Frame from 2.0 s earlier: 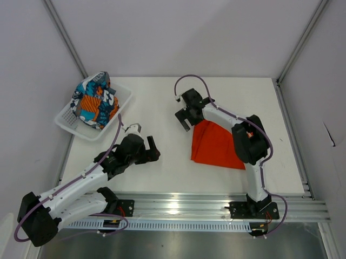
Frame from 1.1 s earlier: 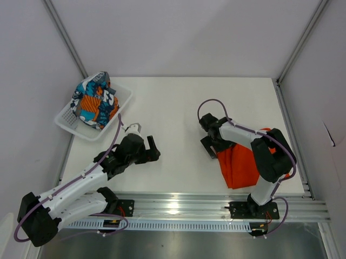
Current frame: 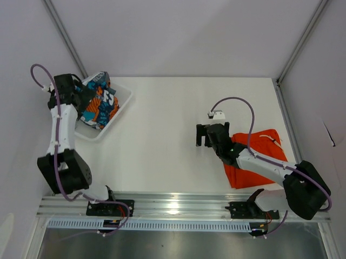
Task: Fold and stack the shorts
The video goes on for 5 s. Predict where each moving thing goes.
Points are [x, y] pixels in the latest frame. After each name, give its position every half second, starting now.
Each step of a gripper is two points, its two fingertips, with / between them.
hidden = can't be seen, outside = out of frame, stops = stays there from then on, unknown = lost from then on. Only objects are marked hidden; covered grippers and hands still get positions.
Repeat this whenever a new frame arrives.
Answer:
blue patterned shorts: [95, 101] [96, 99] [113, 101] [129, 102] [138, 140] [175, 122] [182, 150] [169, 140] [162, 133] stops
robot's left gripper: [82, 113]/[93, 97] [93, 110]/[93, 110] [114, 63]/[114, 63] [96, 65]/[96, 65] [158, 103]/[158, 103] [181, 94]/[181, 94] [193, 124]/[193, 124] [159, 81]/[159, 81] [142, 109]/[155, 97] [129, 116]/[146, 107] [131, 146]/[148, 142]
robot's right gripper: [199, 135]/[216, 134] [199, 132]/[217, 132] [200, 132]/[218, 132] [202, 132]/[220, 132] [202, 131]/[219, 131] [205, 131]/[223, 131] [213, 128]/[230, 130] [212, 129]/[229, 132] [204, 133]/[221, 133] [176, 144]/[189, 139] [168, 167]/[181, 162]

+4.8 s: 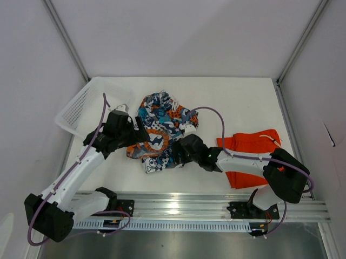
blue patterned shorts: [162, 132] [171, 135] [179, 137] [181, 138] [181, 138] [181, 138] [181, 138] [180, 139] [182, 153] [183, 167] [183, 170]
robot's left gripper: [131, 141]/[148, 136] [131, 147]/[147, 143] [154, 157]/[154, 157] [149, 160]/[149, 160] [141, 160]/[144, 159] [139, 159]/[141, 159] [137, 159]/[140, 159] [138, 159]/[140, 158] [131, 147]/[140, 143] [139, 144]/[152, 138] [141, 142]/[150, 138]
robot's right gripper: [172, 156]/[185, 152] [179, 162]/[179, 162] [214, 152]/[221, 153] [207, 140]/[216, 143] [196, 140]/[204, 143] [195, 138]/[203, 140] [197, 137]/[197, 138] [194, 148]/[194, 148] [191, 175]/[191, 175] [193, 219]/[193, 219] [196, 217]/[196, 217]

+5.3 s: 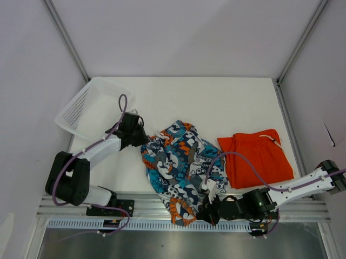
blue patterned shorts: [183, 170] [179, 164] [169, 146] [165, 116] [144, 100] [132, 109] [136, 136] [159, 152] [171, 133] [174, 130] [174, 130]
robot's left gripper: [146, 142]/[149, 141] [135, 119]/[135, 119] [122, 102]/[122, 102] [111, 79]/[111, 79] [81, 56]/[81, 56] [15, 84]/[15, 84] [106, 61]/[106, 61] [146, 101]/[146, 101] [157, 77]/[158, 77] [153, 80]/[165, 70] [127, 88]/[142, 77]
robot's right gripper: [196, 216]/[196, 216] [200, 207]/[200, 207] [196, 185]/[196, 185] [222, 118]/[222, 118] [213, 76]/[213, 76] [253, 91]/[253, 91] [218, 89]/[218, 89] [221, 116]/[221, 116] [234, 108]/[234, 108] [239, 101]/[247, 110] [195, 111]/[206, 112]

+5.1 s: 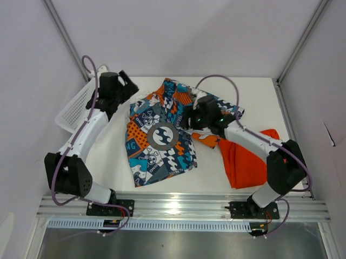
white plastic basket: [94, 109] [94, 109] [94, 109] [92, 101] [90, 94] stops
robot's left gripper: [122, 98]/[136, 87] [108, 119]/[123, 108] [99, 150]/[110, 135] [100, 146]/[110, 131] [108, 123]/[116, 110] [108, 123]/[118, 110] [105, 117]/[115, 104] [108, 117]/[118, 104] [115, 121]/[126, 109] stops
robot's right gripper: [181, 124]/[191, 123] [155, 157]/[165, 152] [155, 157]/[165, 152] [159, 159]/[169, 154] [159, 157]/[169, 152] [147, 167]/[157, 160] [138, 181]/[145, 175] [145, 179]/[145, 179] [156, 186]/[159, 183] [143, 188]/[151, 180] [149, 182]/[149, 182]

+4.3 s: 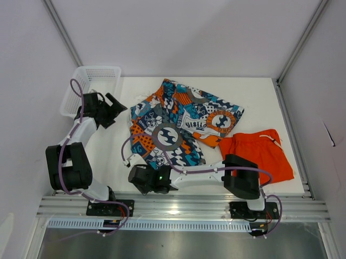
blue patterned shorts: [178, 131] [178, 132] [179, 134] [179, 135] [179, 135] [179, 135] [180, 135] [177, 140] [173, 147] [160, 151] [165, 145]
robot's left gripper: [116, 121]/[126, 109] [116, 122]/[126, 110] [121, 123]/[131, 112] [131, 128]/[140, 120] [126, 128]/[135, 120] [125, 126]/[132, 121] [130, 127]/[134, 123] [134, 125]/[134, 125] [118, 128]/[118, 128] [106, 130]/[106, 130] [107, 116]/[107, 116]
robot's right gripper: [142, 187]/[150, 179] [147, 183]/[148, 181] [157, 194]/[157, 194] [160, 194]/[160, 194] [165, 194]/[165, 194] [166, 194]/[166, 194] [165, 194]/[165, 194] [165, 197]/[165, 197] [162, 214]/[162, 214] [164, 199]/[164, 199] [198, 132]/[198, 132]

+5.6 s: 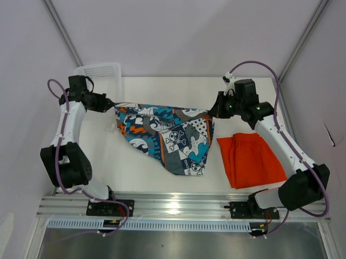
blue patterned shorts: [168, 135] [172, 126] [175, 125] [176, 123] [176, 123] [176, 123] [179, 129] [180, 134] [181, 135] [181, 145] [185, 156]
robot's left gripper: [114, 104]/[114, 104] [128, 91]/[128, 91] [142, 89]/[142, 88] [138, 92]/[143, 77] [142, 91]/[150, 77] [143, 94]/[154, 83] [140, 94]/[152, 84] [129, 116]/[142, 106] [113, 118]/[126, 106] [113, 125]/[126, 112] [119, 150]/[130, 139]
robot's right gripper: [210, 113]/[210, 113] [215, 113]/[215, 113] [216, 114]/[216, 114] [217, 109]/[227, 113] [196, 106]/[200, 107] [172, 132]/[172, 132] [190, 154]/[190, 154] [173, 127]/[173, 127] [146, 124]/[146, 124] [148, 145]/[148, 145] [152, 160]/[158, 160]

